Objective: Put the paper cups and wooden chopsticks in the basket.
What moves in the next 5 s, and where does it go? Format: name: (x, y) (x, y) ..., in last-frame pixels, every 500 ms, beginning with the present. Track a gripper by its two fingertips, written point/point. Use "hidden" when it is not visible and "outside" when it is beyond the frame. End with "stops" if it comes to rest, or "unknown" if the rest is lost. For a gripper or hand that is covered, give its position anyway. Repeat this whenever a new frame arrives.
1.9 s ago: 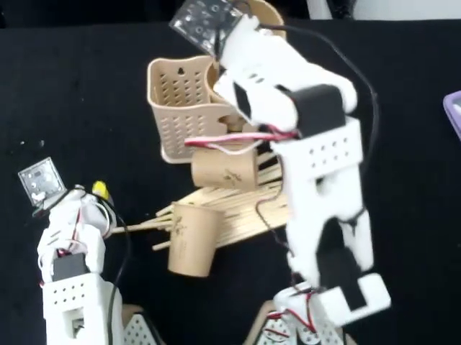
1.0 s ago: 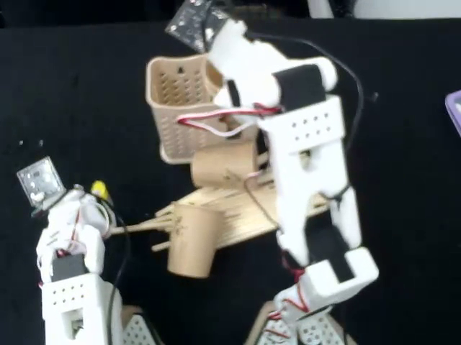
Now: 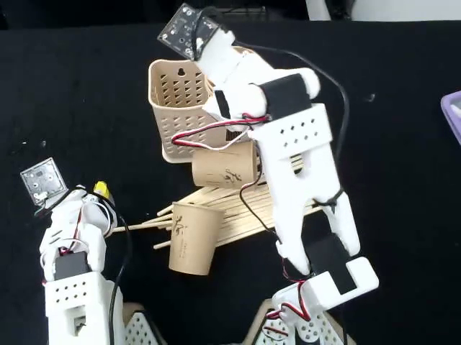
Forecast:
brown paper cup: (194, 239) (194, 239) (194, 239) (194, 239) (194, 239) (194, 239) (194, 239) (194, 239) (194, 237) (197, 225) (200, 213)
wooden chopstick: (256, 231) (256, 231) (256, 231) (256, 231) (256, 231) (256, 231) (256, 231) (256, 231) (256, 233) (254, 252) (251, 271)
right gripper: (215, 95)/(229, 85) (215, 89)/(231, 79) (215, 84)/(232, 72) (212, 96)/(229, 83) (197, 178)/(209, 162) (193, 219)/(202, 200) (193, 226)/(201, 206) (192, 231)/(198, 212) (192, 234)/(196, 221) (194, 233)/(197, 223) (196, 232)/(198, 224)

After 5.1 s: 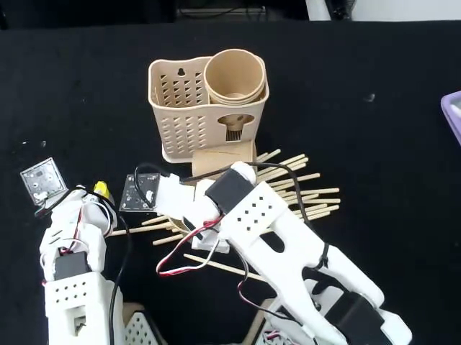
brown paper cup: (200, 211) (205, 199) (205, 106) (222, 95) (239, 84) (253, 75) (259, 70) (283, 51) (277, 46) (278, 41) (274, 40)
right gripper: (196, 231)/(198, 224) (193, 217)/(196, 210) (189, 135)/(197, 127) (205, 117)/(214, 110) (220, 99)/(230, 92) (233, 85)/(243, 78) (238, 79)/(249, 73) (262, 59)/(273, 56) (255, 51)/(266, 47) (254, 47)/(265, 44) (248, 44)/(260, 41)

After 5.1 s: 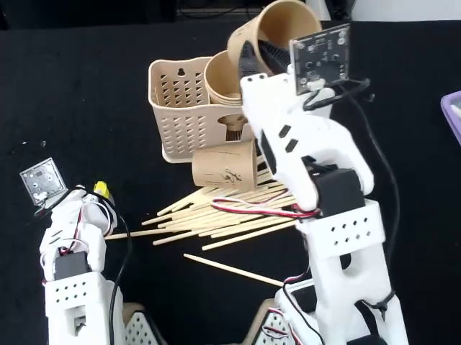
brown paper cup: (273, 40) (249, 48) (245, 57) (238, 68) (233, 76) (234, 78) stops
right gripper: (247, 43)/(259, 41) (229, 52)/(239, 49) (228, 56)/(242, 51) (228, 60)/(248, 53) (230, 62)/(255, 55) (239, 61)/(263, 55) (249, 59)/(272, 55) (257, 57)/(276, 54) (263, 53)/(273, 52) (262, 52)/(270, 51) (261, 53)/(269, 52)

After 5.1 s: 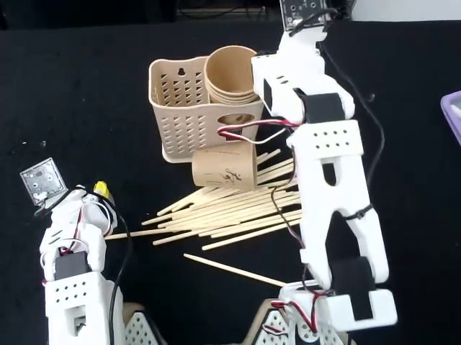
right gripper: (261, 53)/(269, 52) (262, 44)/(270, 42) (266, 96)/(274, 94) (271, 164)/(279, 161) (247, 189)/(264, 180) (238, 185)/(261, 174) (237, 179)/(261, 168) (238, 176)/(262, 167) (236, 175)/(257, 168) (234, 175)/(248, 169) (238, 180)/(247, 175)

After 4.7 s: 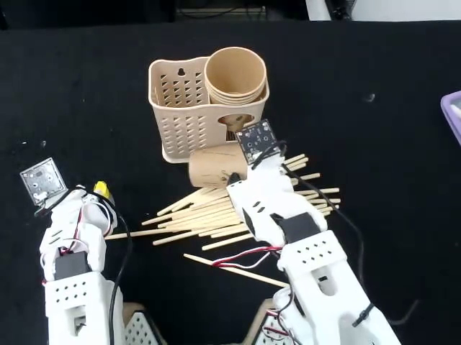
brown paper cup: (222, 165) (230, 169) (246, 182) (263, 198) (262, 203) (275, 183) (293, 121) (269, 66) (230, 49) (239, 47) (236, 60)
right gripper: (233, 175)/(245, 170) (241, 183)/(249, 178) (255, 196)/(261, 190) (268, 209)/(275, 203) (263, 213)/(270, 207) (261, 197)/(268, 190) (269, 142)/(280, 135) (241, 71)/(251, 65) (197, 65)/(206, 58) (209, 63)/(217, 57) (210, 70)/(220, 63)

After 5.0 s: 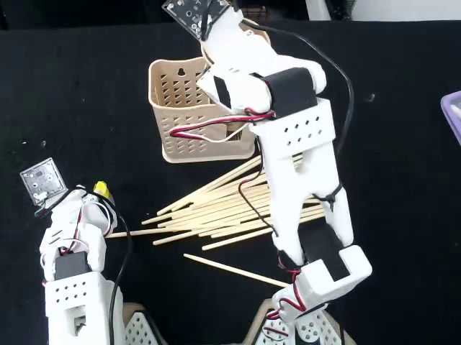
brown paper cup: (236, 60) (236, 71) (236, 78) stops
left gripper: (99, 183)/(104, 186) (99, 183)/(104, 186) (99, 183)/(104, 186) (99, 183)/(104, 186) (99, 183)/(104, 186) (99, 183)/(104, 186) (99, 183)/(104, 186) (99, 183)/(104, 186) (99, 183)/(104, 186) (89, 183)/(95, 185) (80, 182)/(86, 185)
right gripper: (210, 70)/(220, 63) (208, 70)/(224, 58) (223, 81)/(243, 68) (243, 224)/(258, 211) (264, 244)/(277, 229) (266, 248)/(279, 232) (268, 251)/(281, 234) (268, 248)/(281, 232) (265, 263)/(274, 245) (254, 270)/(261, 253) (243, 277)/(248, 262)

